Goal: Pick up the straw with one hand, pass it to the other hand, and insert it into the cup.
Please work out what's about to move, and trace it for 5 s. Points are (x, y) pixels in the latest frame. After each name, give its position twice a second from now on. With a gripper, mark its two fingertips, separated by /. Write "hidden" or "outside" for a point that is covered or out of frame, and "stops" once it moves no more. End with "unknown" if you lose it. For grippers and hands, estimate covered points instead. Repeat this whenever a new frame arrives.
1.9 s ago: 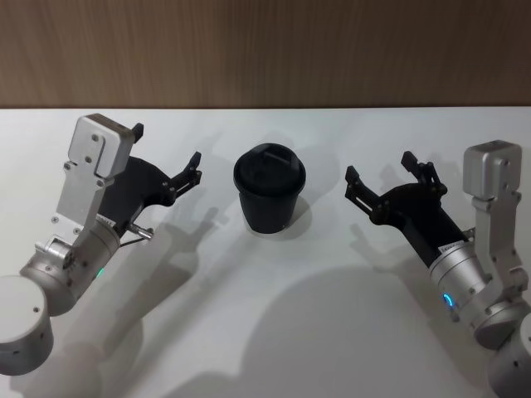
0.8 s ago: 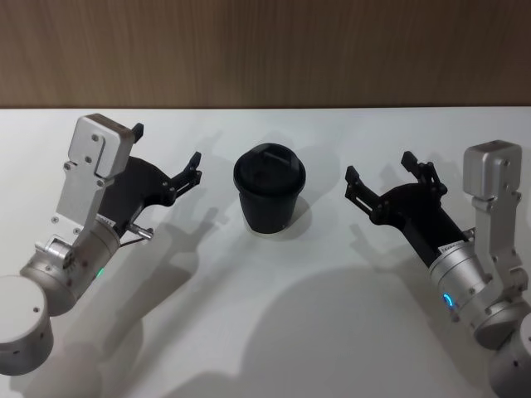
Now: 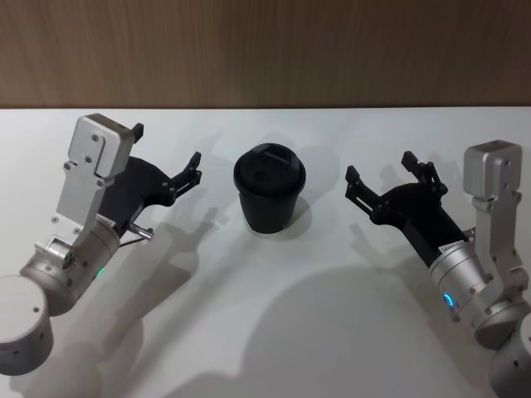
robot's right gripper: (352, 168)/(407, 153) (371, 168)/(426, 154) (402, 183)/(457, 169) (414, 195)/(466, 180) (424, 206)/(474, 191) (429, 216)/(478, 203) (429, 220)/(478, 207) (428, 223)/(476, 211) (433, 222)/(468, 213) (445, 221)/(458, 217) (452, 220)/(454, 219)

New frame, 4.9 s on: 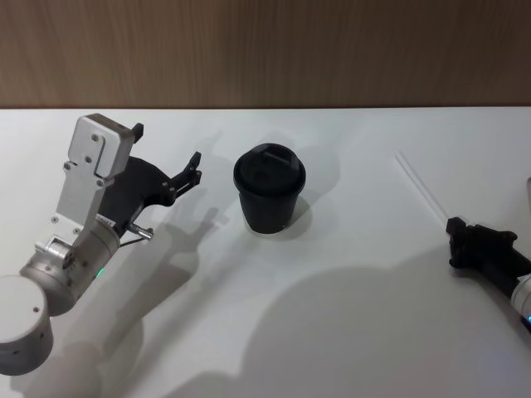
translucent white straw: (429, 194) (438, 161) (437, 129) (399, 97) (362, 66) (339, 56) (321, 52) (306, 48) stops
robot's left gripper: (141, 127)/(196, 156) (141, 127)/(196, 156) (141, 127)/(196, 156) (141, 127)/(196, 156) (141, 127)/(196, 156) (141, 127)/(196, 156) (141, 127)/(196, 156) (146, 120)/(201, 151) (160, 92)/(215, 124) (180, 76)/(231, 101) (218, 70)/(257, 82)
robot's right gripper: (452, 220)/(454, 220) (458, 203)/(460, 203) (469, 155)/(471, 155) (451, 111)/(453, 110) (404, 100)/(405, 98) (360, 99)/(362, 97) (347, 86)/(349, 85) (343, 82)/(345, 80) stops

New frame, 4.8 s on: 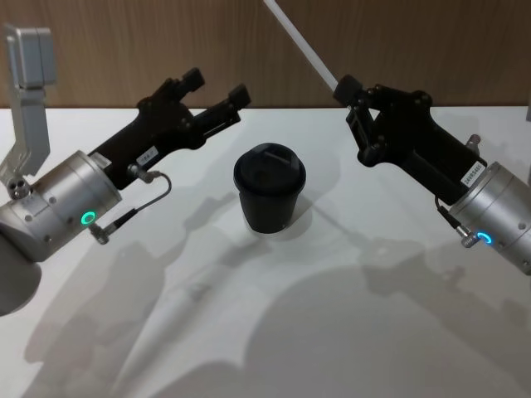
robot's left gripper: (201, 73)/(245, 90) (240, 65)/(273, 70) (258, 50)/(282, 49) (266, 29)/(281, 22) (281, 19)/(295, 8) (287, 15)/(300, 4) (291, 11)/(299, 5) (291, 12)/(292, 10) (290, 12)/(290, 12) stops
robot's right gripper: (341, 80)/(343, 79) (341, 80)/(343, 79) (341, 80)/(343, 79) (341, 80)/(343, 79) (341, 80)/(343, 79) (341, 80)/(343, 79) (341, 80)/(343, 79) (341, 80)/(343, 79) (341, 80)/(343, 79) (330, 84)/(347, 69) (317, 93)/(357, 60)

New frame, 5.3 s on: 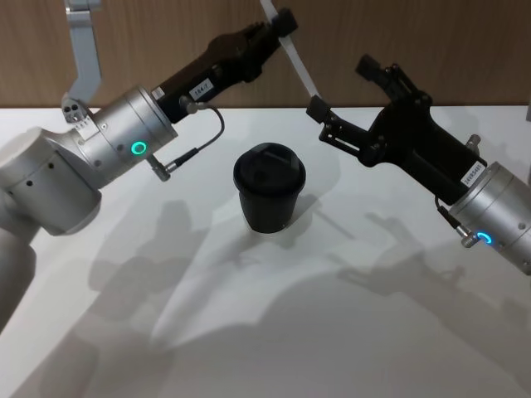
translucent white straw: (294, 56) (278, 69) (251, 65) (248, 73) (247, 80) (250, 86) (254, 89) (259, 90) (261, 115) (263, 141) (264, 158)
robot's left gripper: (289, 17)/(291, 17) (277, 19)/(278, 20) (257, 25)/(258, 27) (258, 44)/(260, 46) (259, 53)/(260, 56) (262, 61)/(264, 63) (266, 64)/(268, 66) (270, 66)/(272, 68) (273, 70)/(275, 72) (273, 68)/(280, 77) (269, 58)/(291, 89)

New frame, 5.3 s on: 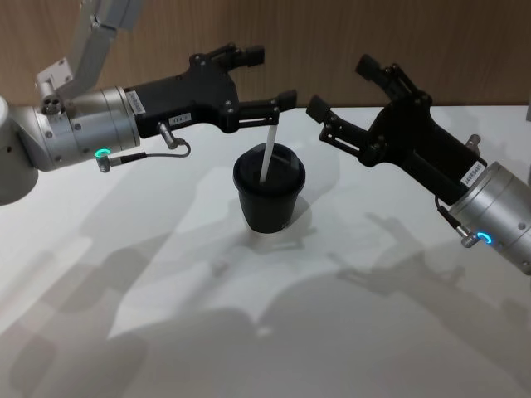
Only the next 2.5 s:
robot's left gripper: (264, 53)/(294, 95) (250, 54)/(283, 101) (237, 48)/(275, 93) (228, 31)/(272, 76) (218, 19)/(266, 63) (215, 15)/(264, 59)
robot's right gripper: (313, 98)/(363, 57) (313, 98)/(363, 57) (315, 92)/(366, 53) (337, 55)/(393, 30) (354, 37)/(411, 23) (359, 32)/(416, 21)

